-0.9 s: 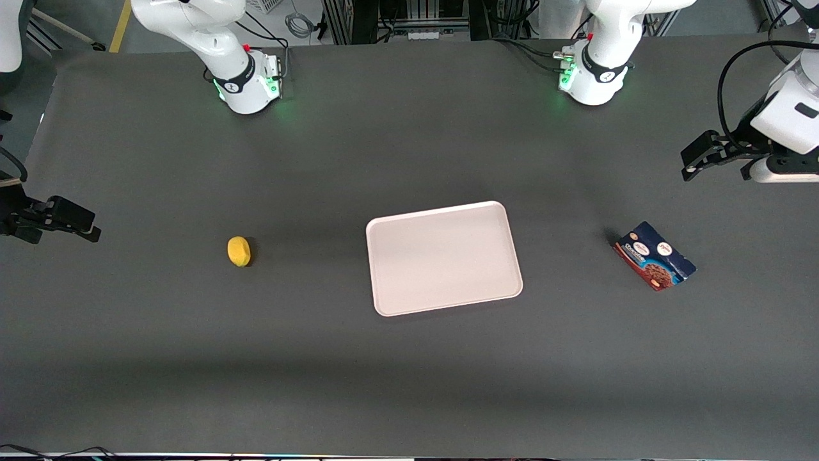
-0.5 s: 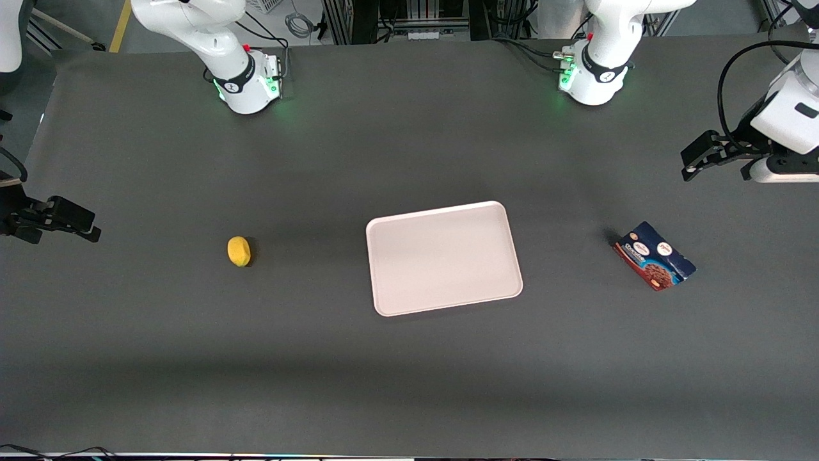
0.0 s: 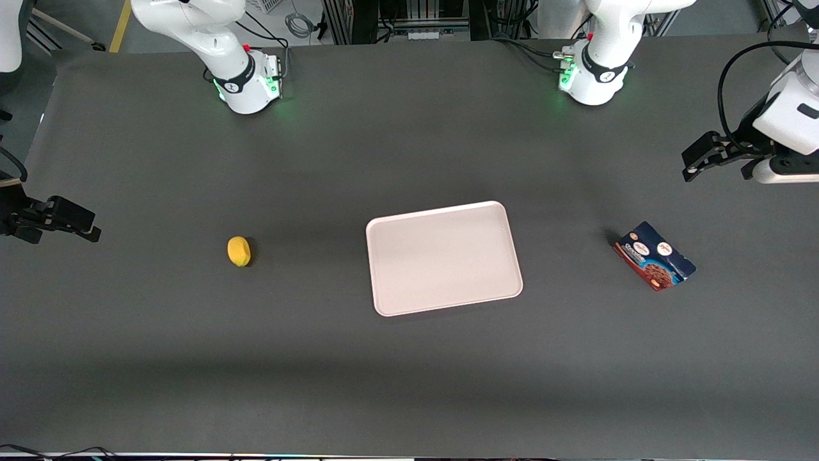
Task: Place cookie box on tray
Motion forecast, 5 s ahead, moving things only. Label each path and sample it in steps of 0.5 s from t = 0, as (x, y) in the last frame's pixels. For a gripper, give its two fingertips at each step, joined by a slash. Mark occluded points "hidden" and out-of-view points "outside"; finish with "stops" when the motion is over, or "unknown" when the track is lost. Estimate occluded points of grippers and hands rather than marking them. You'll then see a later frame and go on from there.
blue cookie box: (654, 255) (654, 255) (654, 255) (654, 255) (654, 255) (654, 255) (654, 255) (653, 258) (662, 263) (634, 250) (564, 231)
right gripper: (686, 178)/(683, 159) (709, 195)/(709, 183) (705, 230)/(699, 222) (688, 255)/(680, 249) (661, 262)/(656, 256) (651, 266)/(647, 259) (648, 266)/(645, 259) (650, 263)/(647, 258) (662, 261)/(659, 256) (631, 247)/(636, 242) (553, 230)/(569, 227)

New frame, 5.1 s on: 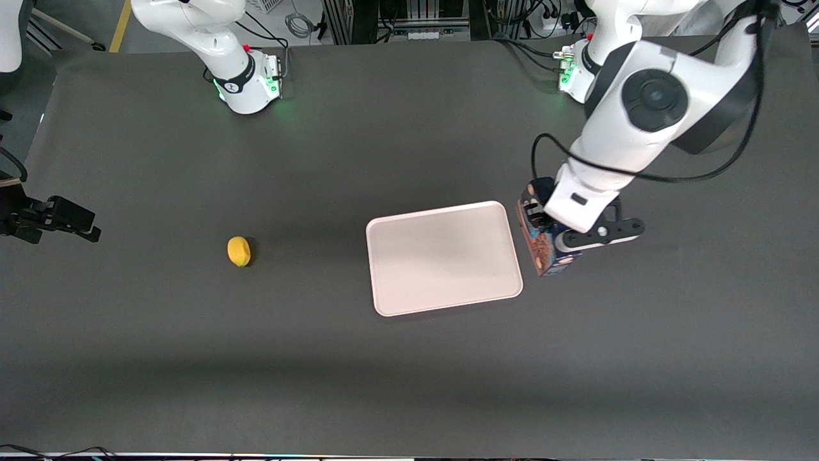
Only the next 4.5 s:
blue cookie box: (548, 227) (508, 237) (493, 247) (488, 250) stops
right gripper: (536, 227)/(554, 224) (495, 237)/(516, 233) (479, 248)/(502, 243) (475, 251)/(498, 246) (471, 251)/(500, 246) (469, 254)/(506, 246) (481, 259)/(509, 251) (563, 260)/(559, 245) (674, 224)/(668, 206) (699, 192)/(695, 173)

